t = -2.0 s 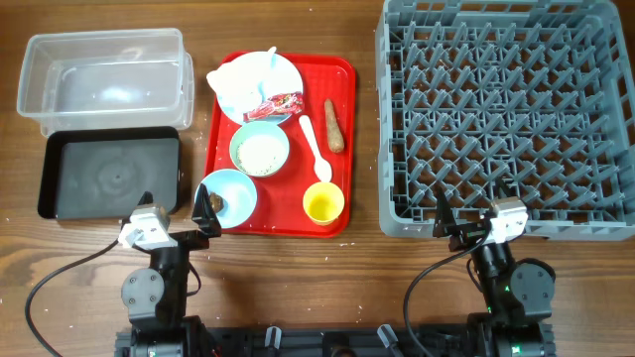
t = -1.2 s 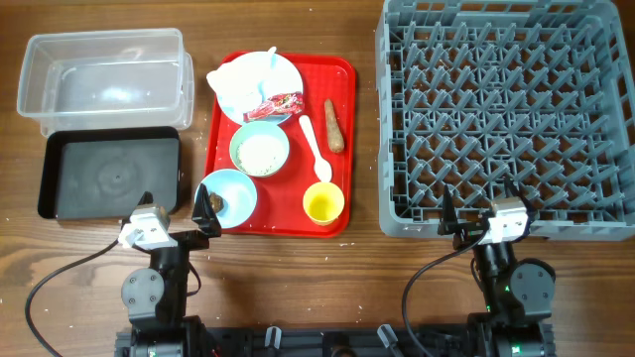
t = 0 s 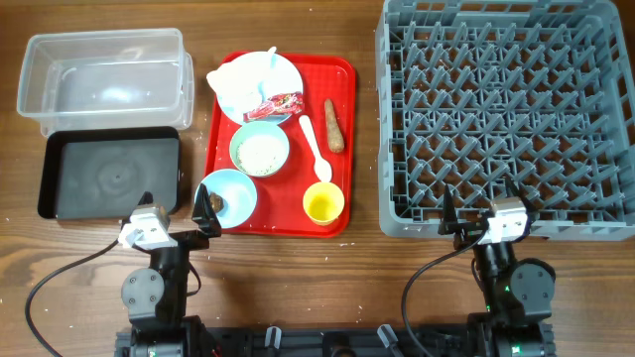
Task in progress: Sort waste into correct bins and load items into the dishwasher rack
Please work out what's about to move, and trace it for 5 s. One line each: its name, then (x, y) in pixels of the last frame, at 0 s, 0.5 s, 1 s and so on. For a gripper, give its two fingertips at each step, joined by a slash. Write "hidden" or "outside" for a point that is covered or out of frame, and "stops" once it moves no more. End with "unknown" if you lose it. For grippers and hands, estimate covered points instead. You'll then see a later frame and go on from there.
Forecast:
crumpled white napkin: (240, 78) (240, 78) (240, 78) (240, 78) (240, 78) (240, 78) (240, 78) (240, 78) (244, 78) (252, 77) (242, 44)
robot's left gripper: (150, 193)/(201, 186) (150, 193)/(201, 186) (150, 193)/(201, 186) (150, 193)/(201, 186) (150, 193)/(201, 186) (150, 193)/(201, 186) (133, 167)/(193, 166) (143, 75)/(200, 70) (224, 54)/(269, 65) (241, 82)/(278, 95) (252, 78)/(252, 78)
robot's right gripper: (447, 186)/(504, 179) (447, 186)/(504, 179) (447, 186)/(504, 179) (447, 186)/(504, 179) (447, 186)/(504, 179) (447, 191)/(501, 173) (435, 187)/(496, 162) (432, 128)/(487, 105) (412, 121)/(458, 112) stops

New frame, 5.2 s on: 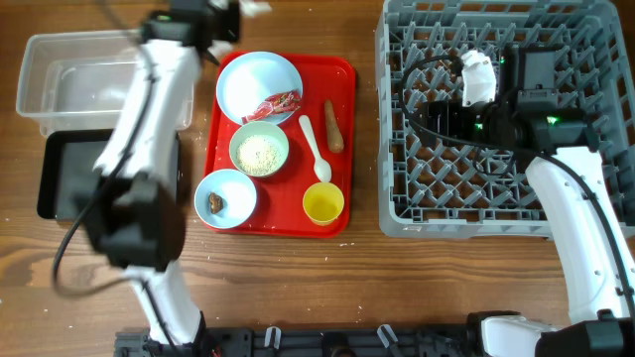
crumpled white napkin: (232, 22) (123, 87) stops
red wrapper: (273, 105) (273, 105) (273, 105) (271, 105) (269, 104) (267, 104) (269, 106) (270, 107) (248, 95) (196, 82) (151, 78)
robot's left gripper: (214, 6)/(214, 6) (112, 52)/(120, 51) (142, 45)/(191, 46) (249, 76)/(282, 93) (255, 81)/(283, 97) (255, 80)/(277, 91) (248, 78)/(276, 99) (253, 89)/(278, 109) (261, 89)/(261, 89) (187, 13)/(187, 13) (113, 63)/(159, 53)

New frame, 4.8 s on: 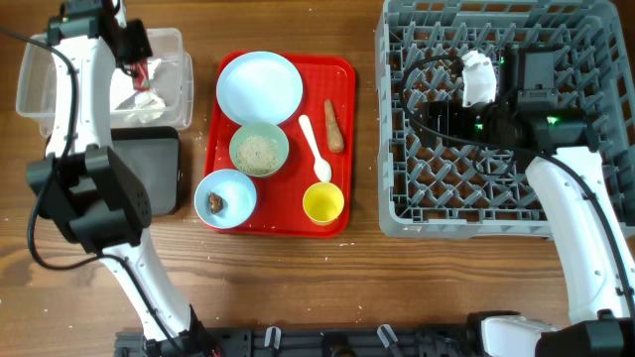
red wrapper: (140, 74) (168, 84) stops
green bowl: (259, 149) (259, 149) (259, 149) (259, 149) (259, 148) (197, 150) (135, 151) (112, 148) (103, 146) (142, 142) (241, 142)
white rice: (258, 155) (258, 155) (258, 155) (258, 155) (258, 154) (196, 164) (133, 174) (119, 179) stops
robot's left gripper: (132, 51)/(136, 50) (132, 71)/(178, 62) (259, 126)/(296, 129) (283, 154)/(305, 157) (289, 151)/(290, 151) (218, 136)/(218, 136) (132, 136)/(132, 136) (93, 123)/(93, 123) (83, 124)/(83, 124) (136, 117)/(136, 117) (282, 136)/(282, 136)

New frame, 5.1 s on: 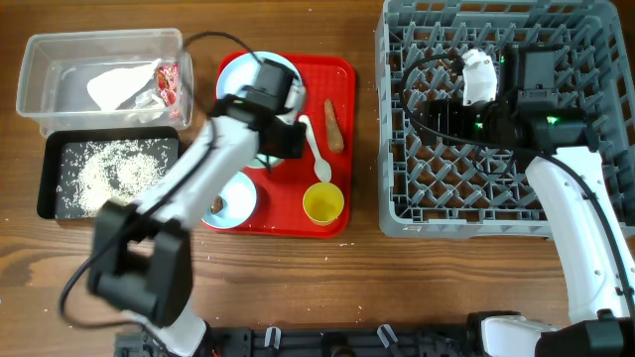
light blue bowl: (225, 198) (225, 198) (225, 198) (208, 180) (182, 160) (141, 145) (132, 138) (125, 153) (208, 183) (231, 196) (231, 196)
small brown food scrap: (215, 202) (215, 202) hidden hidden hidden hidden hidden (110, 204) hidden (110, 204) (110, 204)
robot's left gripper: (293, 144)/(293, 144) (246, 145)/(291, 150) (244, 202)/(269, 203) (254, 204)/(254, 204) (199, 142)/(199, 142) (135, 132)/(135, 132) (110, 123)/(110, 123) (106, 124)/(106, 124) (241, 179)/(241, 179) (247, 196)/(278, 193) (288, 188)/(321, 199)

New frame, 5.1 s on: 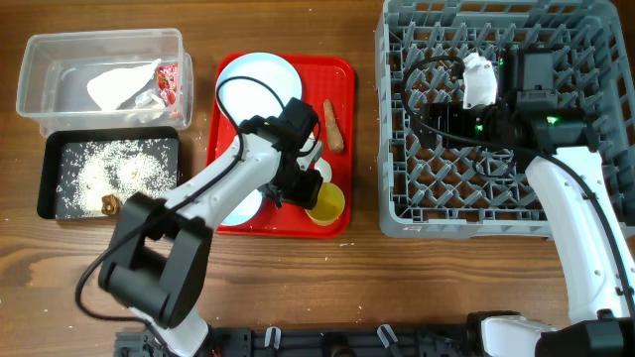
yellow cup: (324, 203) (318, 159) (312, 114) (309, 113) (336, 111) (408, 123) (458, 186) (459, 198) (460, 195) hidden (460, 195)
robot's left gripper: (291, 197)/(314, 204) (319, 161)/(319, 161) (319, 124)/(319, 124) (319, 124)/(319, 123) (319, 127)/(319, 120) (319, 125)/(320, 118) (283, 126)/(292, 122) (273, 128)/(284, 126) (260, 131)/(273, 128) (164, 103)/(205, 81) (159, 106)/(203, 82)
robot's right gripper: (413, 123)/(458, 119) (395, 113)/(433, 110) (320, 123)/(336, 94) (320, 126)/(328, 109) (334, 122)/(342, 107) (419, 128)/(435, 127) (459, 184)/(489, 196) (441, 175)/(487, 191) (394, 101)/(439, 106) (285, 137)/(309, 140) (291, 152)/(298, 153)

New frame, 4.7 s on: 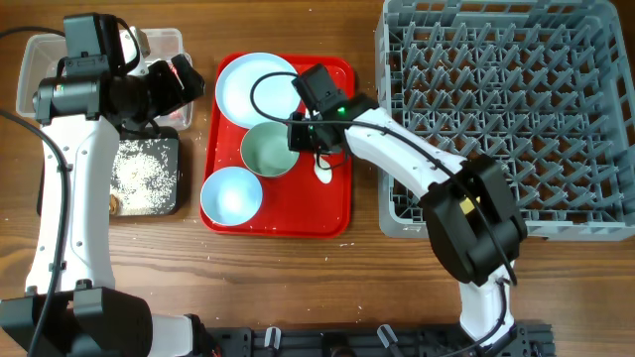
green bowl: (270, 150) (270, 150) (343, 78) (397, 46) (438, 25) (419, 37) (410, 53) stops
light blue bowl: (231, 196) (231, 196) (231, 196) (231, 196) (231, 196) (231, 196) (231, 196) (231, 196) (293, 157) (354, 117) (415, 90)
robot's right gripper: (290, 140)/(305, 142) (296, 153)/(300, 153) (391, 78)/(391, 78) outside (451, 20)/(451, 19) (416, 34)/(435, 23) (367, 31)/(402, 15) (252, 135)/(290, 124) (258, 189)/(265, 188) (320, 146)/(320, 146) (461, 76)/(462, 76)

